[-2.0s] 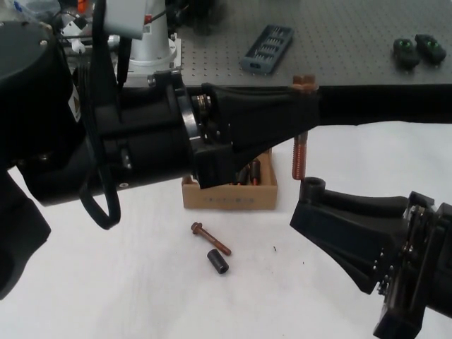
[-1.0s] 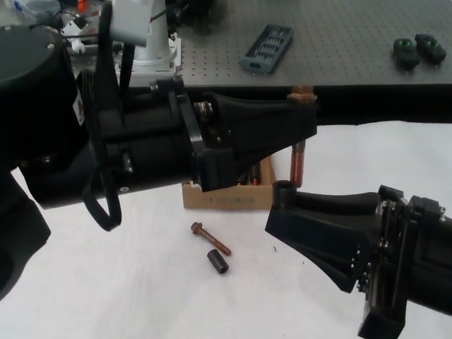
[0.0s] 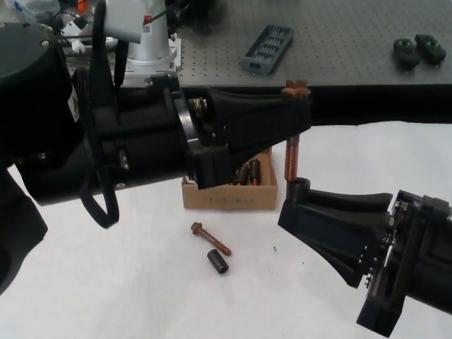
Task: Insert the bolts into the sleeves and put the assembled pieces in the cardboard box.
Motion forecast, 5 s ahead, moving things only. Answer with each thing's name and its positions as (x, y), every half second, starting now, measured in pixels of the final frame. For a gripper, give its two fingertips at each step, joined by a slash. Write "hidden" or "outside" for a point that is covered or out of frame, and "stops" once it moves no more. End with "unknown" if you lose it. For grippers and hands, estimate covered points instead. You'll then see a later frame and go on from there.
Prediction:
copper flange bolt: (294, 130) (294, 130) (295, 138) (295, 147) (293, 180) (313, 140) (272, 124) (225, 124) (216, 145) (217, 166) (217, 173)
black cylindrical sleeve: (297, 196) (292, 194) (291, 186) (290, 179) (293, 175) (314, 127) (272, 114) (224, 118) (215, 140) (216, 161) (216, 168)
robot's left gripper: (304, 60)/(308, 64) (304, 60)/(308, 64) (305, 69)/(309, 73) (308, 81)/(311, 85) (306, 89)/(321, 103) (210, 64)/(230, 66) (112, 148)/(141, 158) (87, 210)/(103, 217) (85, 222)/(98, 229) (82, 247)/(94, 253) (83, 247)/(95, 254)
robot's right gripper: (297, 203)/(302, 197) (290, 199)/(295, 194) (289, 186)/(294, 181) (288, 187)/(293, 182) (293, 178)/(298, 173) (315, 126)/(322, 126) (250, 97)/(258, 98) (217, 113)/(223, 115) (212, 146)/(218, 147) (212, 166)/(218, 167) (216, 171)/(226, 172)

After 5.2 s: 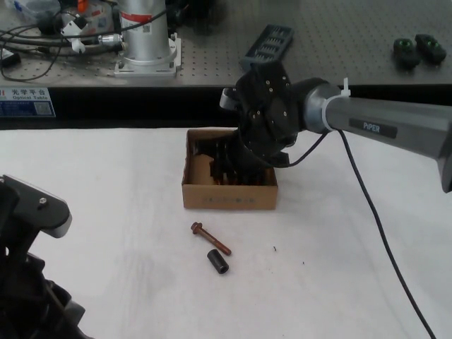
copper flange bolt: (210, 239) (210, 239) (210, 239) (211, 239) (214, 239) (216, 240) (254, 213) (355, 200) (437, 187) hidden hidden
robot's left gripper: (87, 249)/(99, 255) (88, 254)/(100, 261) (87, 255)/(99, 262) (84, 263)/(96, 269) (85, 263)/(96, 269) (95, 268)/(106, 274) (114, 247)/(126, 249) (163, 213)/(174, 211) (235, 193)/(246, 192) (231, 202)/(241, 200) (236, 206)/(247, 203)
robot's right gripper: (215, 172)/(228, 174) (218, 137)/(230, 135) (203, 211)/(215, 205) (201, 218)/(213, 211) (208, 235)/(213, 231) (214, 239)/(217, 237) (245, 202)/(248, 200) (359, 195)/(362, 193) (446, 189)/(451, 187) outside outside

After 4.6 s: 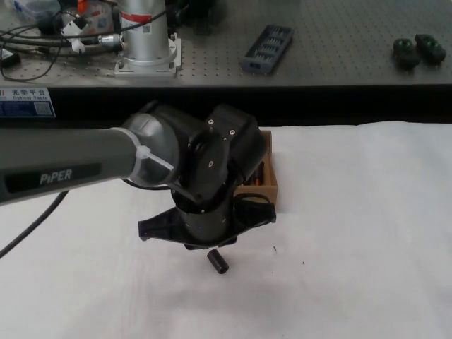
copper flange bolt: hidden hidden hidden hidden hidden hidden (424, 156) (365, 167) (310, 180) (283, 191) (275, 195)
black cylindrical sleeve: (218, 261) (218, 261) (216, 262) (215, 263) (214, 249) (214, 221) (238, 234) (250, 258) (253, 266) (257, 265) (257, 263)
robot's left gripper: (234, 208)/(244, 205) (227, 205)/(247, 200) (226, 225)/(250, 216) (229, 236)/(252, 226) (240, 235)/(250, 231) (234, 178)/(246, 178) (261, 190)/(272, 195) (257, 215)/(265, 231) (259, 223)/(266, 240) (263, 220)/(269, 238) (263, 211)/(270, 230)
robot's right gripper: outside outside outside outside outside outside outside (365, 155)/(367, 152) (274, 196)/(278, 191) (288, 179)/(292, 175) (294, 176)/(297, 174)

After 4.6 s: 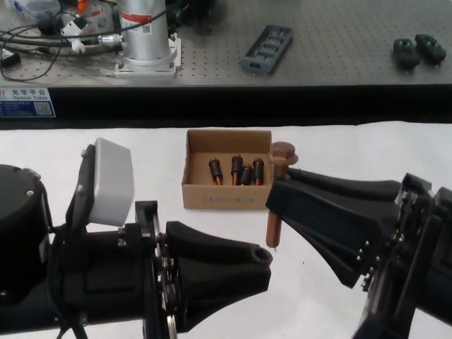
copper flange bolt: (278, 194) (274, 196) (270, 198) (266, 200) (256, 208) (246, 217) (229, 184) (218, 156) (219, 149) (220, 142) (209, 168)
black cylindrical sleeve: (258, 264) (257, 262) (257, 260) (256, 258) (252, 237) (248, 215) (230, 178) (218, 151) (219, 144) (220, 136) (209, 163)
robot's left gripper: (263, 215)/(270, 234) (263, 211)/(270, 230) (263, 210)/(270, 229) (261, 206)/(269, 225) (258, 198)/(266, 216) (247, 160)/(257, 178) (206, 117)/(220, 125) (237, 78)/(250, 82) (246, 65)/(257, 67) (239, 92)/(249, 94) (226, 124)/(236, 125)
robot's right gripper: (292, 185)/(295, 182) (286, 178)/(290, 176) (272, 185)/(275, 183) (276, 189)/(279, 186) (274, 196)/(278, 193) (266, 208)/(283, 190) (297, 181)/(304, 176) (396, 218)/(399, 215) (415, 238)/(418, 236) (415, 239)/(418, 237) (414, 243)/(417, 241)

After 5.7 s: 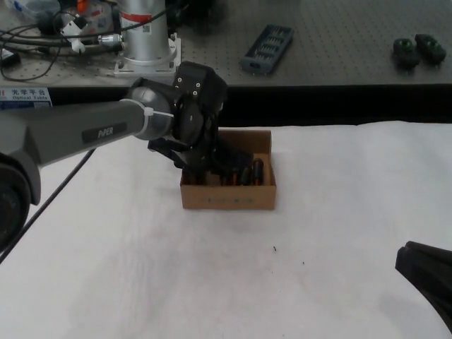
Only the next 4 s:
robot's left gripper: (216, 133)/(234, 135) (214, 63)/(215, 63) (144, 92)/(145, 92) (79, 190)/(79, 191) (65, 268)/(65, 269) (36, 284)/(37, 284) outside outside outside
robot's right gripper: (412, 254)/(415, 252) (446, 233)/(450, 230) (411, 305)/(413, 302) (387, 338)/(389, 334) (387, 336)/(389, 333) outside outside stops

